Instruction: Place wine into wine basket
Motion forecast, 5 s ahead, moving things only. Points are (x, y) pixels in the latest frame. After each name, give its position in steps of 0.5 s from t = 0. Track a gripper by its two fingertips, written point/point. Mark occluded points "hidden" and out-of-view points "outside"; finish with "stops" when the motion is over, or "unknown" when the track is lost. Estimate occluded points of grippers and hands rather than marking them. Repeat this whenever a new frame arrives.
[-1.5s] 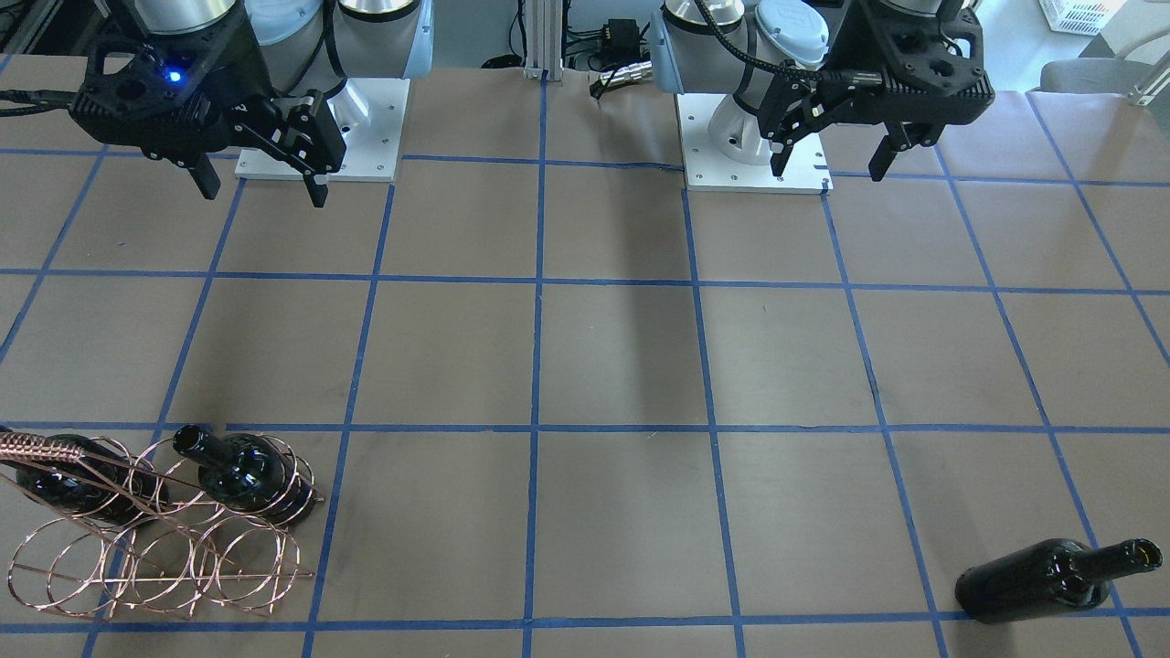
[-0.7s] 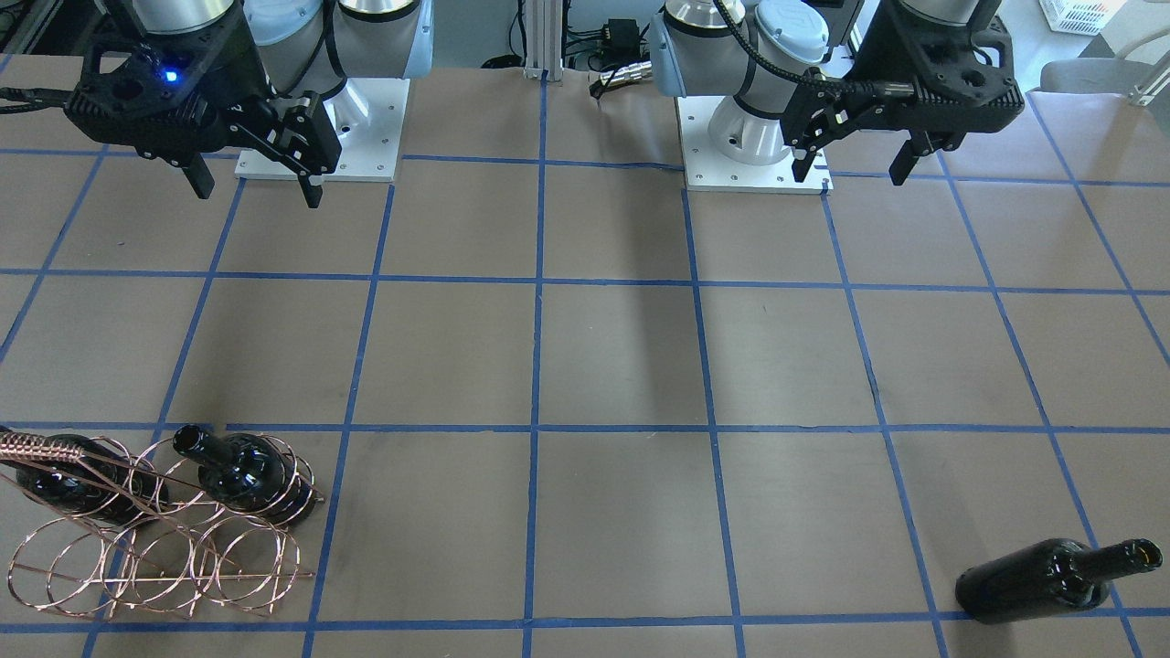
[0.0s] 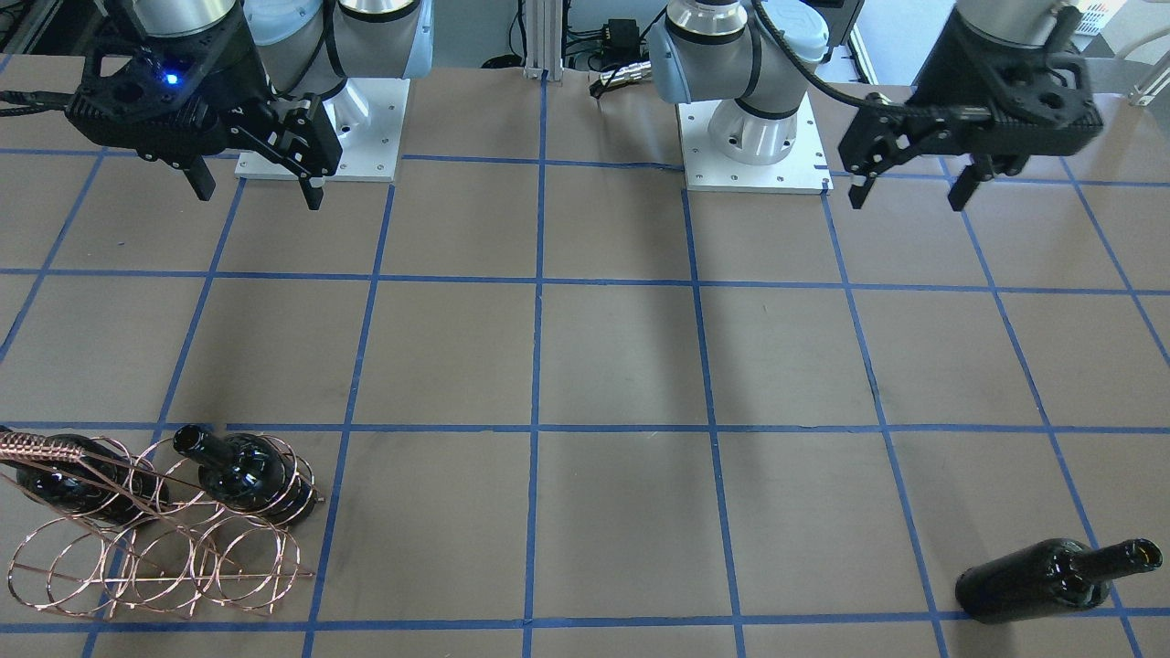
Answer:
dark wine bottle: (1049, 579) (1049, 579) (1049, 579) (1049, 579) (1049, 579) (1049, 579) (1049, 579) (1049, 579) (1049, 579) (1048, 578) (1027, 553)
robot's left gripper: (989, 228)/(896, 224) (1157, 350)/(1055, 352) outside/(1085, 459) (1159, 518)/(1074, 514) outside/(1100, 544) outside/(1093, 563) outside/(1088, 574) (1159, 577)/(1091, 571) (1149, 584)/(1094, 578) (1135, 585)/(1091, 580) (1118, 577)/(1089, 574)

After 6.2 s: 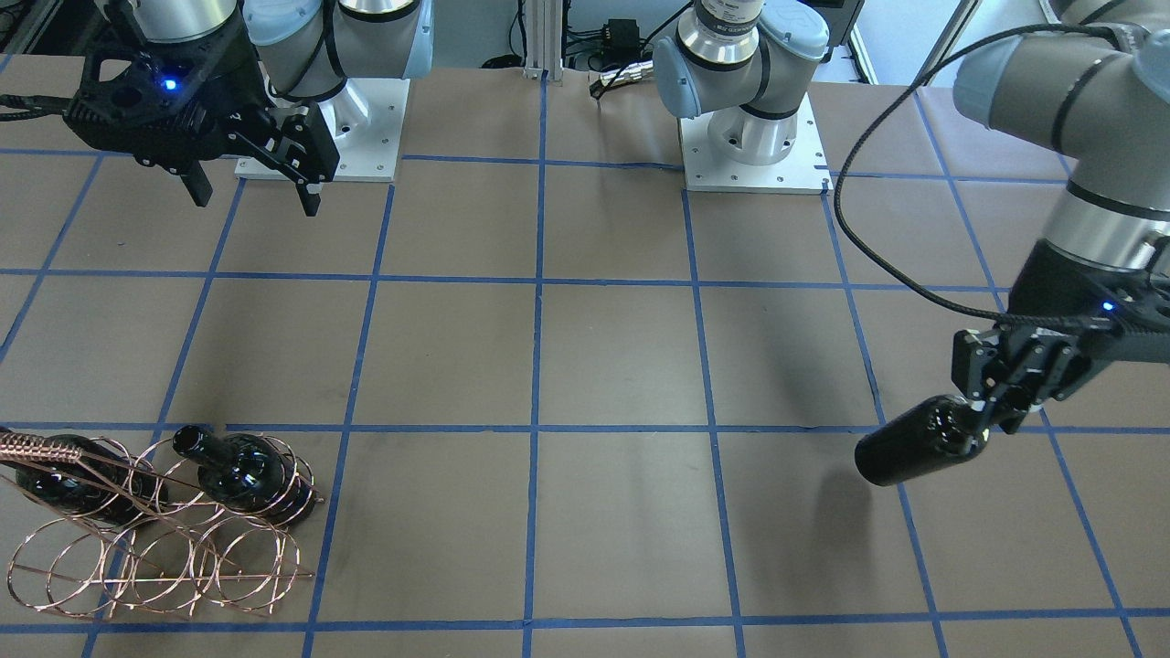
dark wine bottle: (931, 437) (819, 392) (708, 347) (661, 344) (634, 355) (606, 365) (604, 377) stops
robot's left gripper: (1003, 434)/(973, 433) (858, 355)/(828, 354) (743, 325)/(712, 323) (664, 313)/(634, 309) (638, 345)/(609, 341) (626, 345)/(598, 341) (626, 358)/(598, 354) (630, 360)/(602, 357) (629, 362)/(601, 359) (632, 363)/(601, 360) (661, 362)/(594, 358)

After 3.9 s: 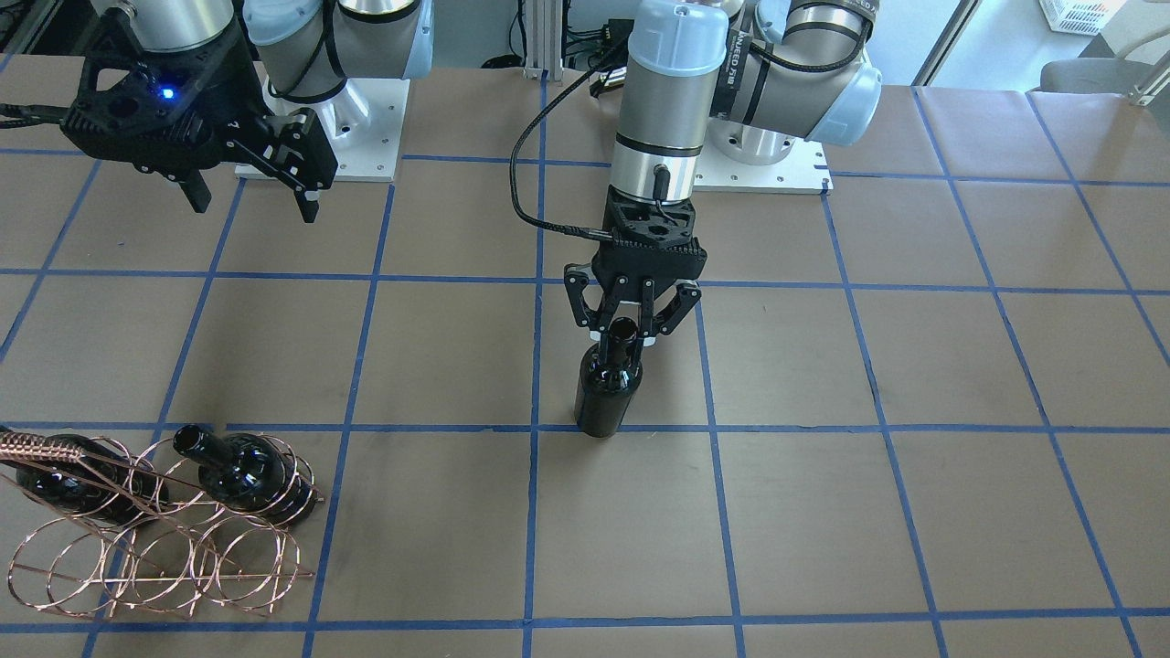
robot's left gripper: (629, 362)/(601, 359) (630, 363)/(600, 359) (655, 363)/(599, 360) (672, 349)/(591, 345) (710, 270)/(621, 269) (824, 239)/(729, 240) (888, 214)/(796, 215) (867, 203)/(779, 200) (857, 206)/(771, 202) stops
robot's right gripper: (313, 217)/(214, 206) (315, 216)/(217, 206) (318, 213)/(220, 204) (334, 210)/(236, 200) (399, 221)/(302, 213) (437, 232)/(341, 224) (528, 258)/(434, 251) (615, 293)/(527, 289) (641, 318)/(559, 314) (643, 327)/(564, 324) (643, 331)/(571, 329)

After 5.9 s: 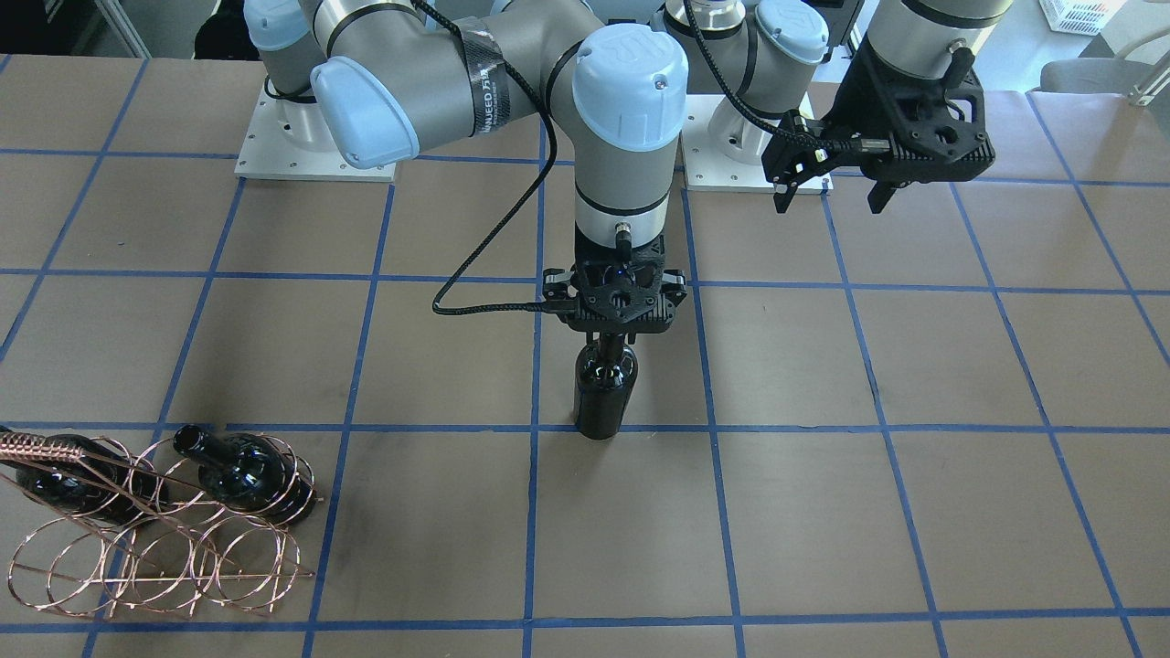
dark wine bottle: (605, 380) (567, 359) (529, 338) (471, 318) (331, 298) (234, 281) (174, 266) (139, 322) (108, 391) (107, 414) (111, 429)
robot's right gripper: (627, 336)/(593, 335) (629, 332)/(602, 332) (595, 302)/(566, 303) (483, 260)/(450, 262) (330, 234)/(293, 237) (224, 190)/(185, 194) (131, 189)/(91, 195) (87, 250)/(45, 257) (73, 316)/(30, 324) (74, 350)/(31, 359) (82, 362)/(40, 370)

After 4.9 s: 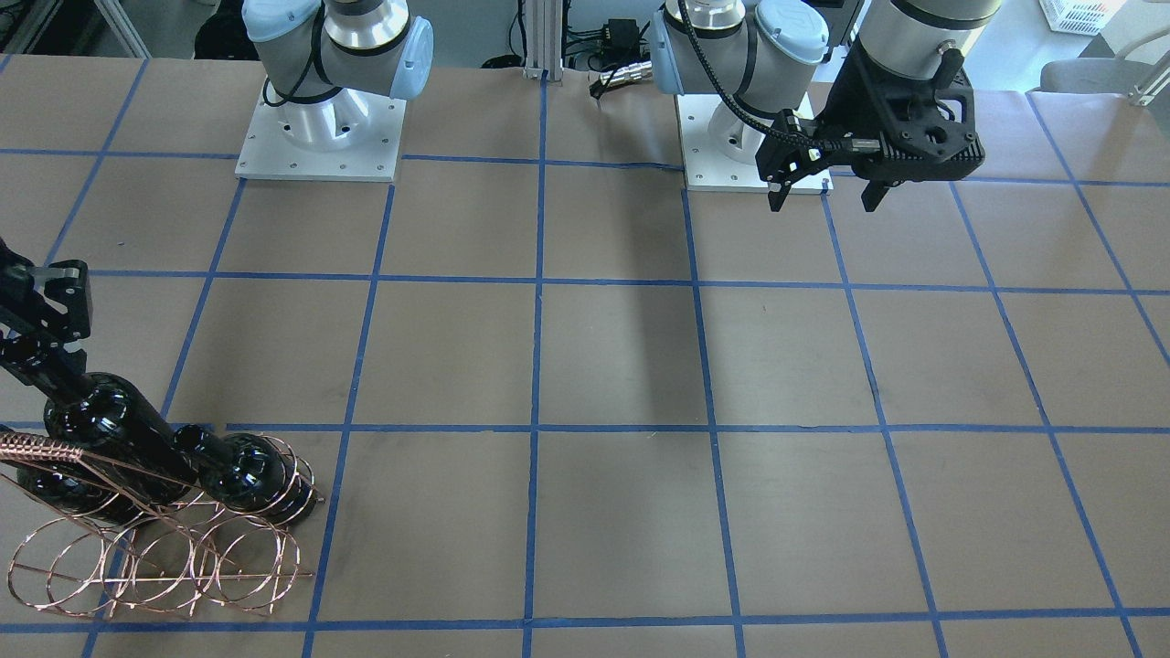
dark wine bottle: (110, 428) (114, 434) (121, 441) (132, 449) (142, 454) (152, 457) (161, 459) stops
robot's right gripper: (81, 360)/(39, 369) (87, 368)/(46, 378) (98, 381)/(59, 391) (108, 395)/(70, 406) (111, 405)/(74, 416) (124, 412)/(88, 423) (134, 414)/(99, 425) (138, 411)/(97, 422) (147, 361)/(44, 387) (141, 252)/(33, 253) (199, 203)/(99, 193)

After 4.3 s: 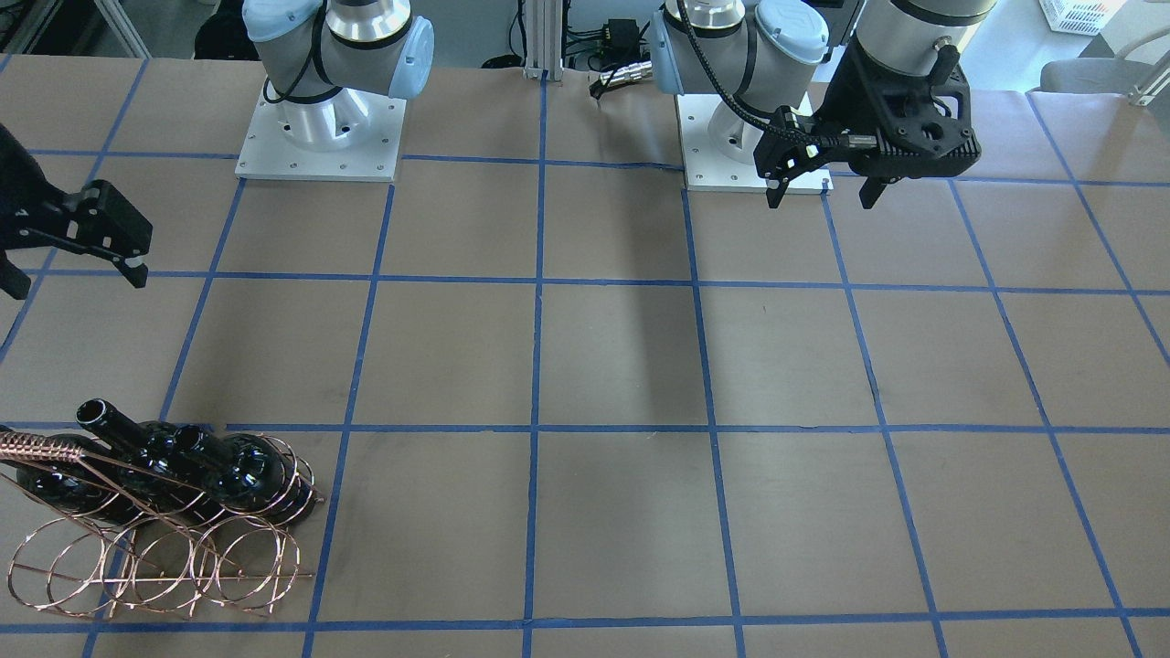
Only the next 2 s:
robot's right gripper: (142, 281)/(32, 292) (162, 209)/(60, 198) (282, 201)/(184, 194) (318, 214)/(224, 203) (303, 212)/(206, 197)

